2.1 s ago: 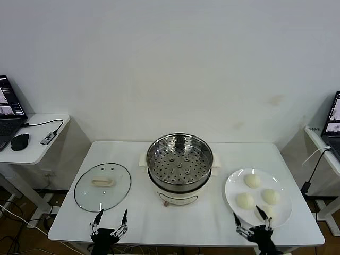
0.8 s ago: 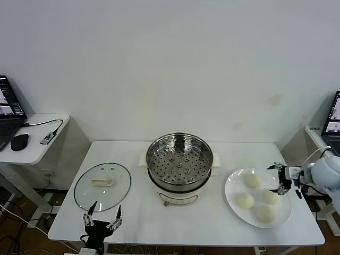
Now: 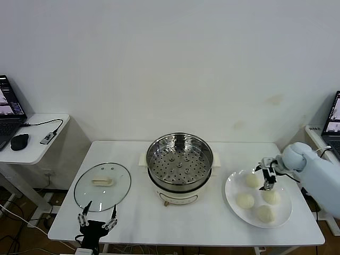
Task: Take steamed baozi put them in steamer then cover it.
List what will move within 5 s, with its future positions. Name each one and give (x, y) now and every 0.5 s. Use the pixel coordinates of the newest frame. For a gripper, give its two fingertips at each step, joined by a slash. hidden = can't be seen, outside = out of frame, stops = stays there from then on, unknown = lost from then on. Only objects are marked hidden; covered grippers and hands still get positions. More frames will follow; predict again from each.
white steamed baozi: (253, 181) (253, 181) (254, 178) (255, 164) (231, 137) (193, 139) (179, 144) (178, 147) stops
robot's left gripper: (92, 200)/(117, 204) (92, 199)/(116, 203) (91, 199)/(116, 203) (93, 198)/(117, 202) (89, 196)/(114, 198) (84, 195)/(109, 196) (84, 195)/(109, 195) (85, 195)/(110, 195) (85, 194)/(110, 194) (85, 192)/(110, 193) (86, 191)/(111, 192)
robot's right gripper: (256, 172)/(259, 189) (252, 174)/(255, 188) (255, 174)/(257, 185) (254, 150)/(256, 163) (213, 125)/(217, 138) (180, 136)/(189, 147) (172, 143)/(183, 150) (171, 143)/(187, 150) (179, 131)/(194, 143) (218, 139)/(228, 158) (245, 167)/(252, 187)

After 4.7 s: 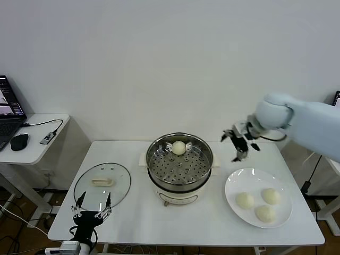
white steamed baozi: (245, 200) (245, 200) (245, 200) (245, 200) (245, 200) (244, 187) (228, 160) (193, 149) (168, 154) (161, 159) (161, 159)
robot's right gripper: (232, 150)/(240, 170) (247, 174)/(254, 195) (250, 186)/(255, 206) (247, 191)/(252, 210) (245, 195)/(248, 208) (247, 178)/(249, 192) (225, 143)/(227, 157) (187, 142)/(187, 156) (167, 150)/(168, 164) (164, 151)/(164, 166) (179, 143)/(181, 161)

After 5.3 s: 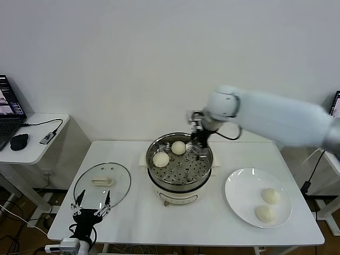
white steamed baozi: (265, 214) (265, 214) (265, 214) (265, 213) (265, 213) (264, 211) (260, 199) (241, 164) (204, 153) (187, 163) (174, 171)
robot's left gripper: (86, 190)/(110, 191) (84, 190)/(109, 191) (84, 191)/(109, 192) (84, 192)/(108, 194) (83, 193)/(108, 194) (84, 192)/(108, 194) (84, 191)/(109, 193) (85, 188)/(109, 190) (82, 187)/(107, 189) (79, 187)/(104, 188) (79, 187)/(104, 188)
robot's right gripper: (203, 143)/(207, 162) (242, 163)/(251, 183) (261, 186)/(269, 207) (264, 199)/(272, 220) (263, 203)/(270, 222) (263, 207)/(267, 218) (259, 191)/(263, 203) (237, 149)/(240, 160) (196, 150)/(201, 160) (177, 162)/(186, 170) (169, 170)/(180, 175)

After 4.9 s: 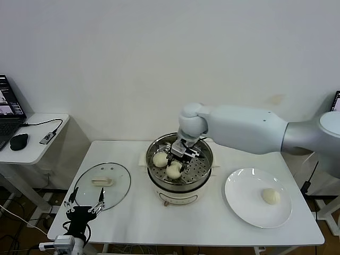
white steamed baozi: (271, 196) (271, 196) (271, 196) (271, 196) (271, 196) (271, 196) (270, 195) (269, 194) (261, 184) (242, 159) (225, 147)
robot's right gripper: (169, 169)/(180, 174) (171, 173)/(183, 178) (173, 163)/(192, 172) (205, 148)/(218, 166) (253, 164)/(258, 184) (277, 182)/(282, 202) (275, 186)/(280, 205) (271, 190)/(274, 205) (271, 182)/(274, 195) (251, 151)/(253, 165) (211, 138)/(212, 152)

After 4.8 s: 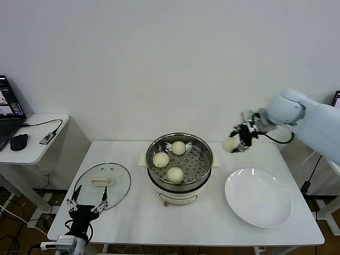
white steamed baozi: (231, 145) (216, 150) (202, 156) (193, 159) stops
robot's left gripper: (82, 185)/(107, 187) (82, 185)/(107, 186) (81, 185)/(107, 186) (82, 185)/(107, 186) (82, 185)/(107, 186) (83, 184)/(108, 186) (86, 185)/(111, 187) (81, 184)/(107, 189) (76, 189)/(93, 201) (86, 180)/(94, 193) (97, 170)/(103, 183)
robot's right gripper: (226, 138)/(228, 152) (199, 142)/(200, 156) (196, 151)/(196, 164) (195, 154)/(195, 167) (196, 147)/(195, 166) (202, 133)/(199, 153) (207, 122)/(196, 141) (237, 127)/(216, 140) (294, 159)/(268, 162) (321, 181)/(292, 178) (333, 188)/(303, 183)

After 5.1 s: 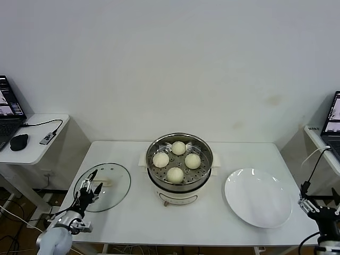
glass lid with cream handle: (103, 187) (103, 187) (103, 187) (101, 187) (100, 187) (91, 182) (91, 169) (120, 158) (151, 151) (174, 154) (179, 156)
robot's left gripper: (97, 169)/(103, 182) (97, 168)/(102, 181) (98, 163)/(102, 176) (98, 163)/(101, 173) (98, 169)/(99, 171) (89, 164)/(90, 166) (81, 148)/(82, 150) (112, 135)/(113, 136) (145, 129)/(146, 131) (170, 131)/(170, 133) (177, 134)/(177, 135)
robot's right gripper: (333, 189)/(303, 184) (333, 190)/(303, 185) (331, 192)/(301, 187) (328, 193)/(300, 189) (324, 193)/(296, 189) (316, 189)/(288, 187) (297, 185)/(271, 185) (278, 187)/(254, 189) (271, 190)/(248, 193) (268, 191)/(246, 195) (267, 192)/(244, 195)

